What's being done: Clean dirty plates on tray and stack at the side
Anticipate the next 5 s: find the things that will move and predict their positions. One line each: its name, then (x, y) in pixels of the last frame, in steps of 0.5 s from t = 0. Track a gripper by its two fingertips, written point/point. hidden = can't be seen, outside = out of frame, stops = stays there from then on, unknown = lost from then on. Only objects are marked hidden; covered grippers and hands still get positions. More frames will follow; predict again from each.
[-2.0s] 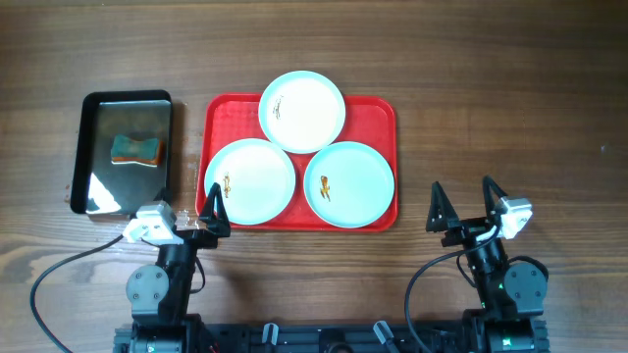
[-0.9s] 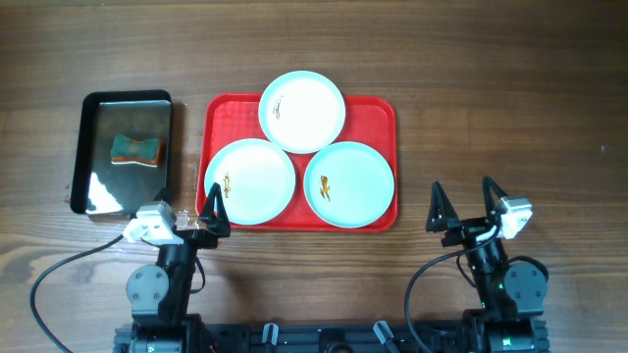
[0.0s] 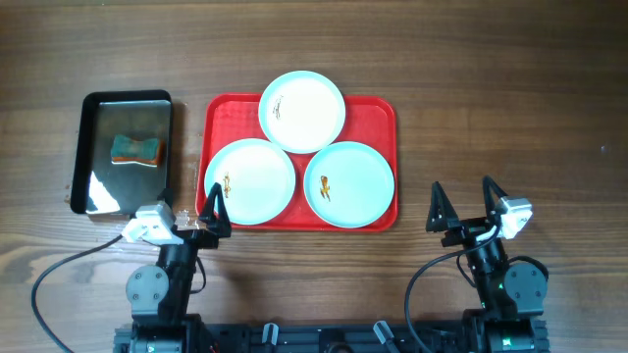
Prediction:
robot's left gripper: (166, 191)/(213, 187) (251, 220)/(259, 272) (107, 241)/(159, 217) (99, 188)/(128, 141) (113, 179)/(131, 138) (146, 166)/(159, 132) (147, 157)/(148, 154) (113, 169)/(126, 129) (113, 180)/(127, 140) (141, 173)/(153, 145) (142, 169)/(158, 129)

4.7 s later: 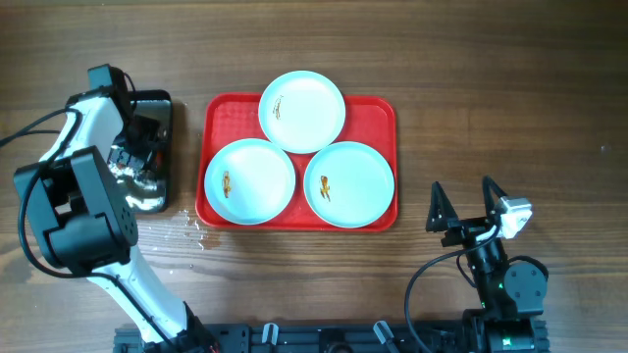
green and orange sponge: (145, 157) (128, 134) (111, 111) (97, 87) (75, 64) (62, 58) (80, 67) (173, 122) (263, 178) (269, 185) (269, 189)
robot's left gripper: (153, 154)/(153, 154) (135, 167)/(147, 138) (120, 125)/(120, 125) (139, 149)/(139, 149) (117, 144)/(117, 143) (107, 147)/(107, 147) (104, 146)/(104, 145) (204, 134)/(204, 134) (249, 180)/(280, 170) (256, 178)/(277, 173) (255, 188)/(272, 184)

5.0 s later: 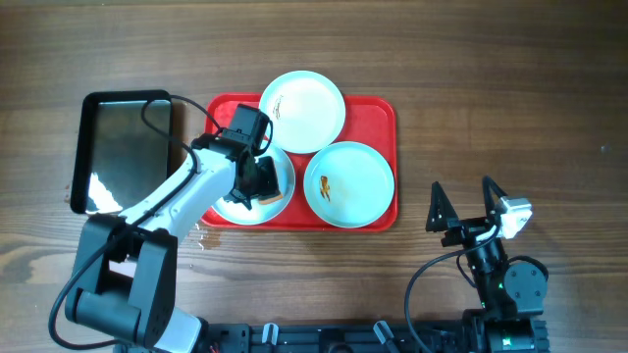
green and orange sponge: (269, 189) (269, 189) (269, 188) (270, 187) (274, 185) (277, 182) (277, 183) (273, 181) (264, 175) (254, 169) (233, 174)
robot's left gripper: (255, 188)/(272, 185) (252, 188)/(271, 184) (254, 186)/(271, 183) (259, 180)/(274, 176) (266, 176)/(267, 176) (264, 178)/(281, 174) (270, 180)/(284, 177) (277, 180)/(279, 179) (275, 172)/(275, 172) (268, 168)/(268, 168) (209, 164)/(209, 164)
robot's right gripper: (436, 183)/(484, 177) (436, 183)/(484, 177) (436, 183)/(484, 177) (436, 183)/(484, 177) (436, 183)/(484, 177) (436, 183)/(484, 177) (436, 183)/(484, 177) (436, 183)/(484, 177) (436, 183)/(484, 177) (436, 183)/(484, 177) (398, 174)/(414, 166)

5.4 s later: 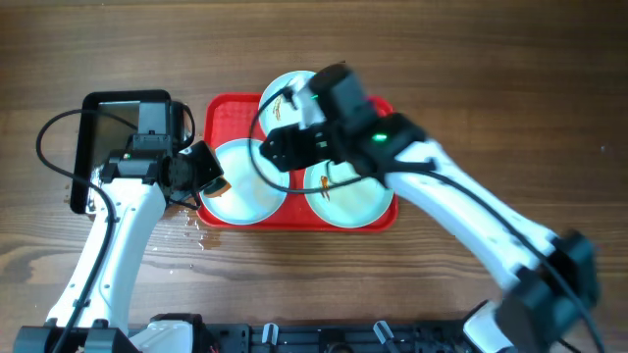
green and orange sponge: (213, 182) (218, 182) (223, 181) (252, 185) (220, 193) (220, 195) (224, 196) (200, 196) (201, 204) stops
light blue plate with thin orange smear: (244, 181) (244, 181) (244, 181) (244, 181) (243, 183) (243, 183) (244, 183) (248, 173) (265, 131) (276, 107) (280, 97)
robot's left gripper: (208, 171)/(208, 171) (205, 173)/(205, 173) (217, 169)/(217, 169) (259, 177)/(259, 177) (205, 190)/(205, 190) (249, 168)/(249, 168) (207, 197)/(207, 197) (182, 182)/(182, 182) (187, 196)/(187, 196) (193, 195)/(193, 195) (194, 192)/(194, 192)
robot's right gripper: (264, 150)/(291, 141) (275, 170)/(290, 167) (284, 170)/(285, 170) (286, 172)/(287, 172) (285, 174)/(286, 174) (287, 174)/(287, 173) (285, 174)/(285, 174) (289, 147)/(289, 147) (304, 102)/(305, 102) (317, 109)/(317, 109) (303, 81)/(303, 81)

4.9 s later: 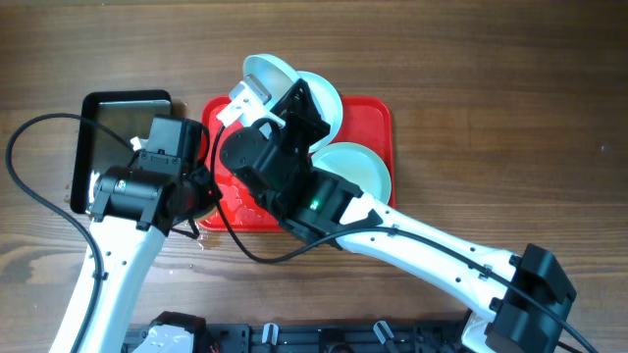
green and orange sponge: (201, 204) (201, 204) (201, 204) (203, 204) (203, 203) (204, 202) (204, 202) (224, 182) (250, 172) (237, 177) (250, 164)
light blue plate with thin orange smear: (278, 95) (291, 106) (353, 105) (446, 135) (465, 141) stops
light blue plate with faint brown streaks: (299, 112) (299, 112) (299, 112) (299, 112) (299, 112) (299, 112) (284, 117) (261, 151) (251, 165) stops
robot's left gripper: (194, 192)/(194, 192) (194, 192)/(194, 192) (194, 191)/(194, 191) (194, 191)/(194, 191) (194, 189)/(194, 189) (195, 187)/(195, 187) (195, 186)/(195, 186) (201, 176)/(201, 176) (259, 161)/(259, 161) (221, 167)/(221, 167) (243, 152)/(243, 152)
robot's right gripper: (302, 81)/(302, 81) (313, 91)/(314, 91) (406, 99)/(406, 99) (500, 125)/(530, 141) (354, 78)/(398, 75) (335, 101)/(350, 103) (329, 118)/(333, 119) (292, 160)/(293, 160) stops

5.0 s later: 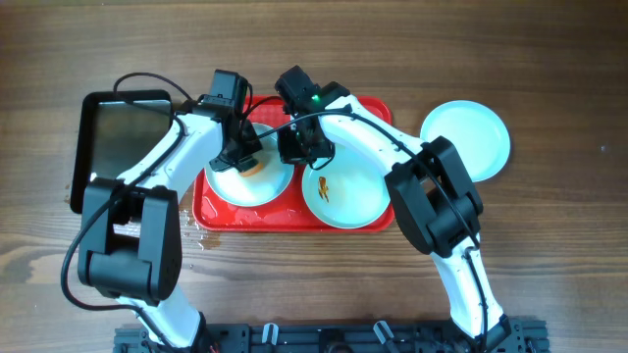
green and orange sponge: (250, 164) (228, 180) (220, 171) (220, 186) (220, 185) (220, 185) (220, 185) (221, 183) (222, 180) (262, 175) (287, 176)
light blue plate with faint brown streaks: (249, 164) (252, 163) (276, 127) (313, 71) (426, 82) (468, 141) stops
light blue plate with thick orange stain: (347, 185) (347, 185) (347, 185) (347, 185) (347, 185) (347, 185) (347, 185) (336, 181) (322, 176) (298, 176) (289, 176)
robot's left gripper: (243, 152)/(243, 152) (216, 173)/(216, 173) (207, 155)/(208, 155) (209, 172)/(209, 172) (209, 172)/(209, 172) (209, 172)/(209, 172) (209, 172)/(209, 172) (209, 172)/(209, 172) (210, 168)/(210, 168) (267, 161)/(267, 161) (291, 169)/(292, 169)
robot's right gripper: (292, 161)/(293, 161) (293, 160)/(293, 160) (320, 116)/(320, 116) (339, 55)/(339, 55) (473, 79)/(473, 79) (493, 133)/(529, 155) (372, 170)/(399, 167) (380, 181)/(393, 181) (363, 181)/(364, 181) (330, 176)/(330, 176) (331, 177)/(331, 177)

